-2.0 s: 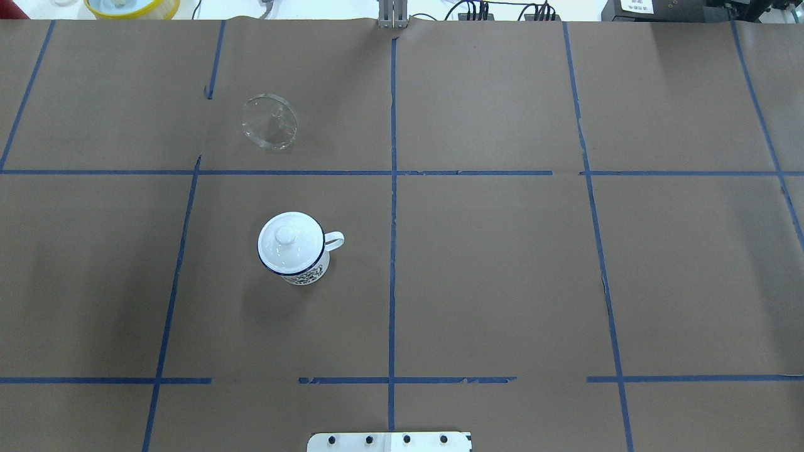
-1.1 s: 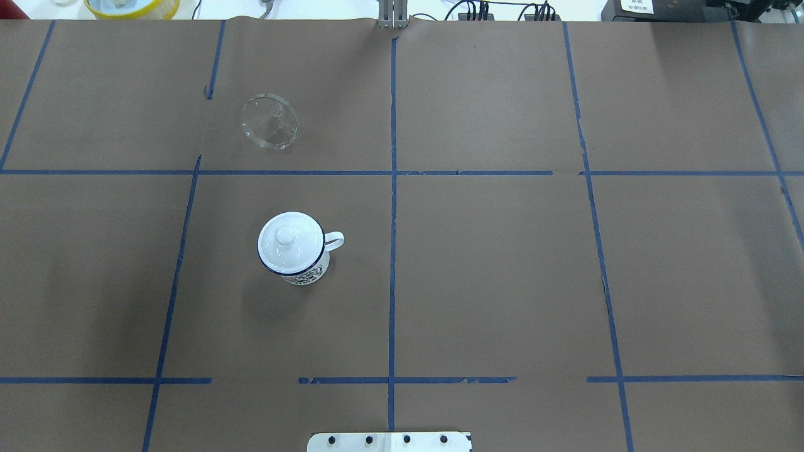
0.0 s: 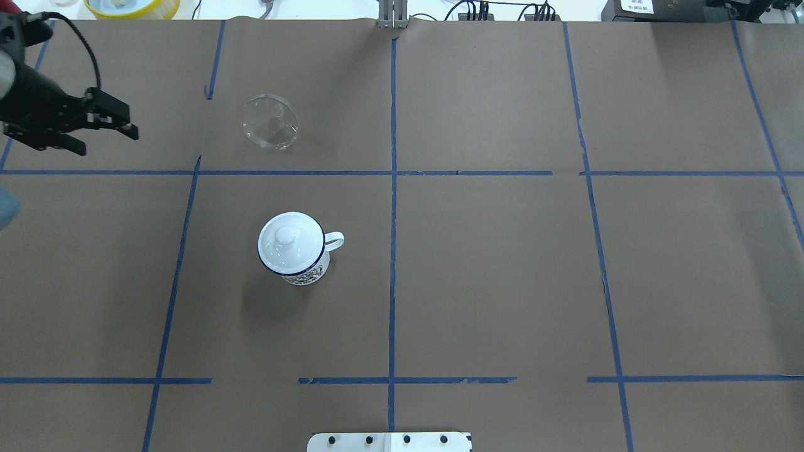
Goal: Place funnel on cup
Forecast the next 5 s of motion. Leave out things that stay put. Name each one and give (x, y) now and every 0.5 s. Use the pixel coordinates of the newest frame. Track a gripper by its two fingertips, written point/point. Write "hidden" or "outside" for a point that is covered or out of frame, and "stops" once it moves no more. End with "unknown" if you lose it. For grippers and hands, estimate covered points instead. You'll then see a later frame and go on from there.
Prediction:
white cup lid: (290, 242) (290, 242) (290, 242) (290, 242) (290, 242) (282, 238) (253, 212) (214, 215) (223, 244) (217, 260) (215, 267)
robot's left gripper: (92, 153)/(141, 139) (191, 182)/(243, 163) (231, 214)/(284, 196) (250, 236)/(302, 220) (262, 241)/(305, 229) (276, 240)/(295, 234) (253, 213)/(274, 206) (187, 212)/(208, 205) (211, 244)/(228, 236) (204, 259)/(221, 251) (198, 267)/(218, 257)

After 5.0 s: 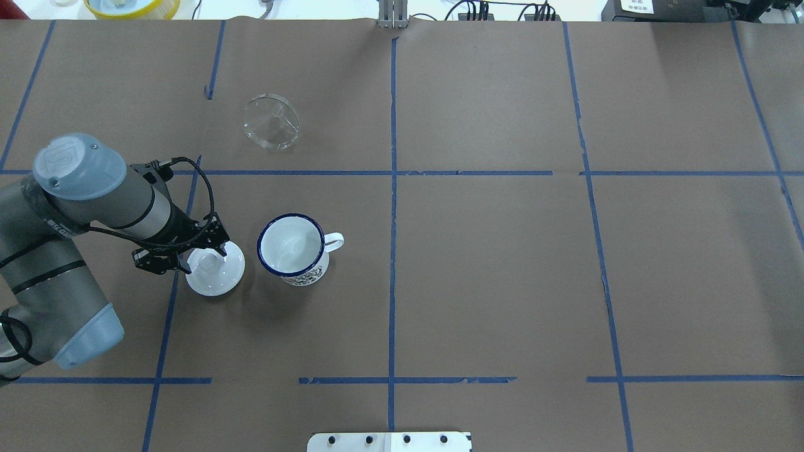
robot's left gripper: (195, 268)/(220, 255) (182, 221)/(224, 189) (220, 158)/(235, 112) (248, 111)/(242, 61) (254, 105)/(245, 57) (258, 109)/(250, 62) (260, 109)/(252, 64) (261, 102)/(255, 70) (260, 98)/(256, 75) (260, 96)/(257, 79) (260, 84)/(260, 83)

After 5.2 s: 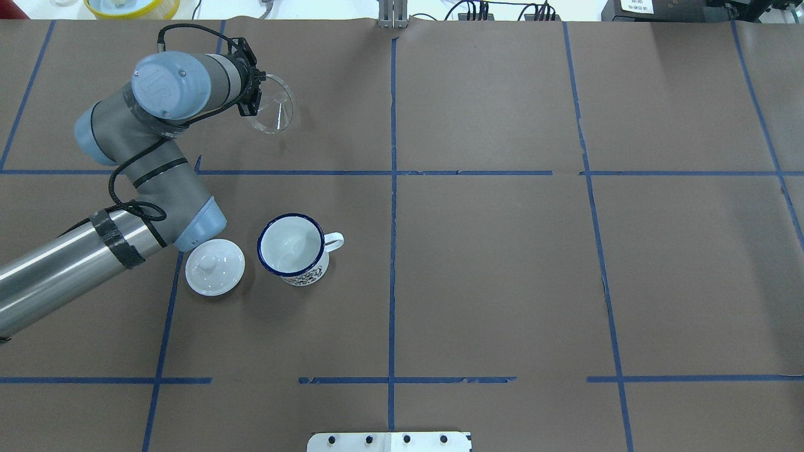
clear glass funnel: (269, 104) (267, 107) (262, 127) (261, 163) (271, 206) (272, 232) (281, 238) (286, 241) stops
robot's left gripper: (261, 78)/(261, 77) (263, 78)/(263, 76) (260, 92)/(260, 91) (268, 133)/(269, 132) (276, 180)/(276, 178) (279, 199)/(279, 198) (289, 207)/(289, 206) (291, 226)/(300, 207) (281, 231)/(302, 199) (229, 219)/(264, 192) (148, 184)/(193, 167)

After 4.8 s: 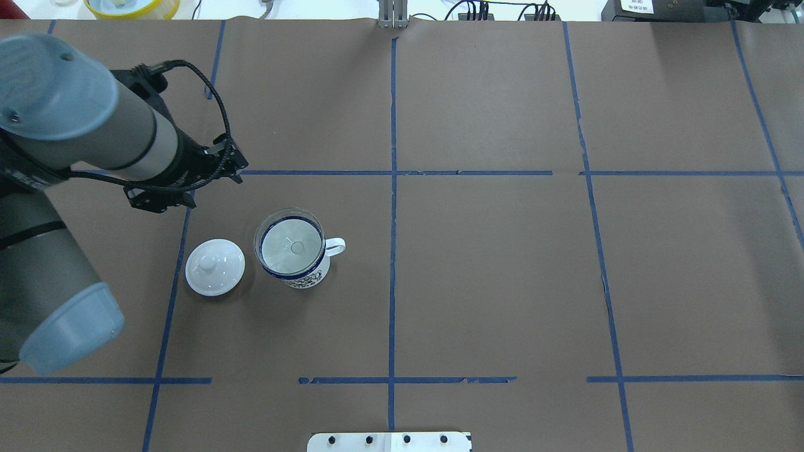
robot's left gripper: (192, 201)/(234, 179) (76, 172)/(132, 159) outside outside outside outside outside outside outside stops

